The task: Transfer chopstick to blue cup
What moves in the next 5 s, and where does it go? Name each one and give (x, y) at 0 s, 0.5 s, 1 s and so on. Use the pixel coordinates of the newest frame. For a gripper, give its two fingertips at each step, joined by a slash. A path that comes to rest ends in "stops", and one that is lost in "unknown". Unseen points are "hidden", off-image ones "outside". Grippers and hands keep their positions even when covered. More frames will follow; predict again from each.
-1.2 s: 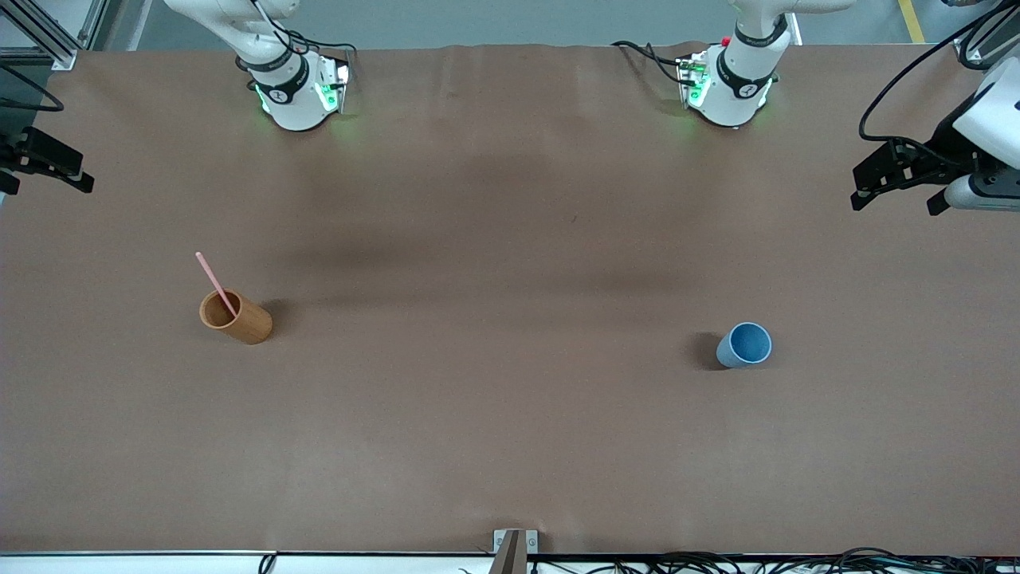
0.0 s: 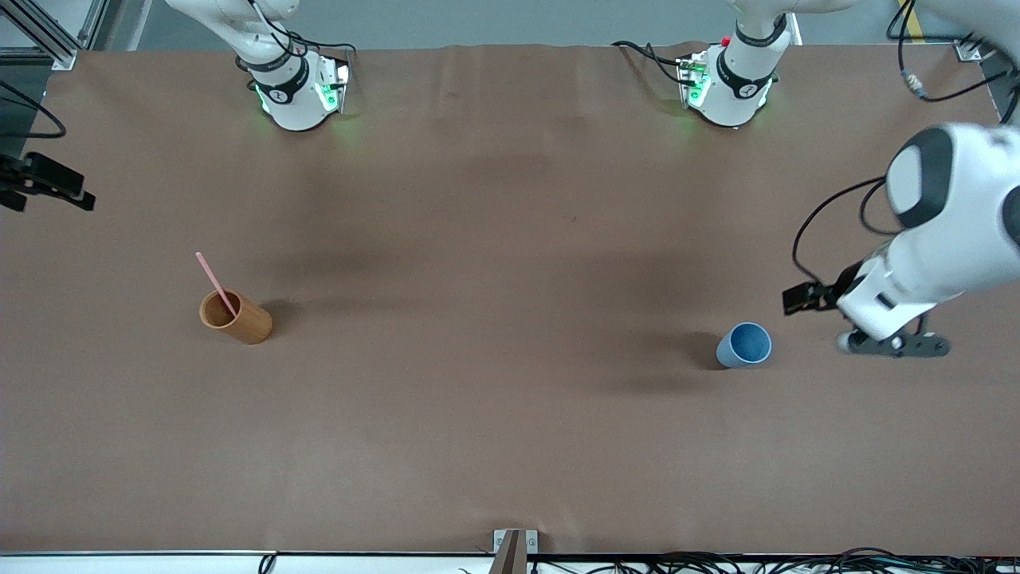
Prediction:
pink chopstick: (223, 293) (223, 293) (223, 293) (222, 293) (217, 293) (212, 292) (190, 280) (184, 263) (276, 269) (406, 264) (515, 263)
blue cup: (744, 346) (744, 346) (744, 347) (728, 351) (660, 333) (591, 315) (545, 303) stops
robot's left gripper: (789, 308)/(844, 311) (751, 349)/(798, 350) (746, 355)/(776, 356) (756, 355)/(758, 355) (693, 347)/(696, 346) (591, 305)/(593, 305) (558, 298)/(560, 297) (557, 300)/(560, 299) (548, 307)/(577, 295) (619, 307)/(669, 292) (764, 279)/(826, 280)
robot's right gripper: (26, 205)/(90, 204) (97, 251)/(145, 248) (145, 259)/(176, 257) (174, 261)/(197, 261) (192, 257)/(208, 257) (195, 259)/(200, 259) (151, 236)/(156, 235) (124, 211)/(129, 212) (245, 224)/(251, 226) (406, 220)/(411, 222) (521, 219)/(525, 222)

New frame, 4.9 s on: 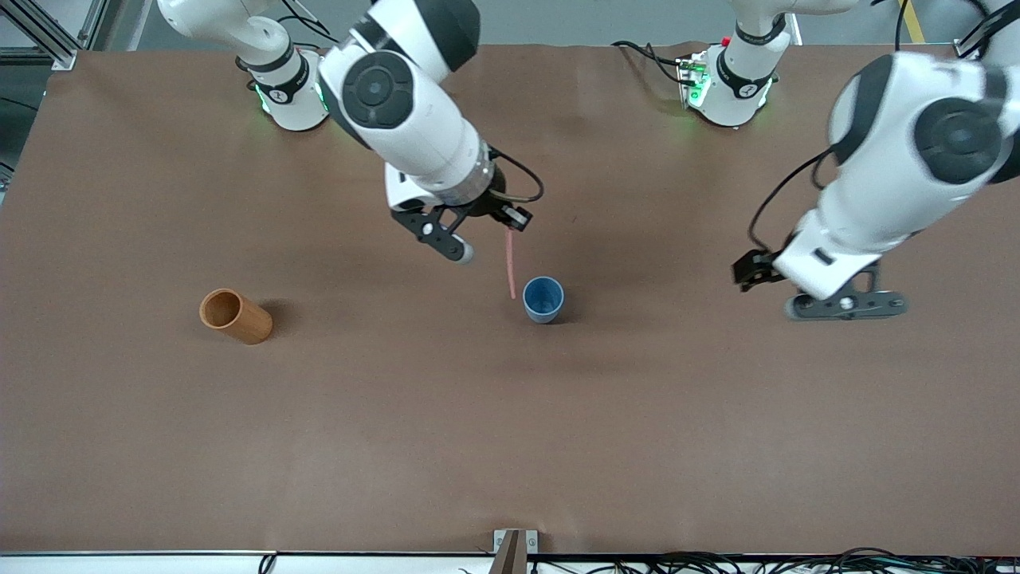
pink chopstick: (512, 262) (534, 269) (550, 277) (544, 283) (545, 273) stops
robot's left gripper: (746, 286)/(805, 285) (831, 234)/(901, 240) (842, 204)/(915, 212) (838, 205)/(908, 212) stops
robot's right gripper: (510, 220)/(515, 223) (536, 221)/(541, 224) (553, 240)/(558, 243) (525, 252)/(550, 266) (370, 235)/(422, 256) (167, 210)/(222, 227) (52, 165)/(112, 178) outside/(62, 135) outside/(67, 171) outside/(60, 180) outside/(52, 179)

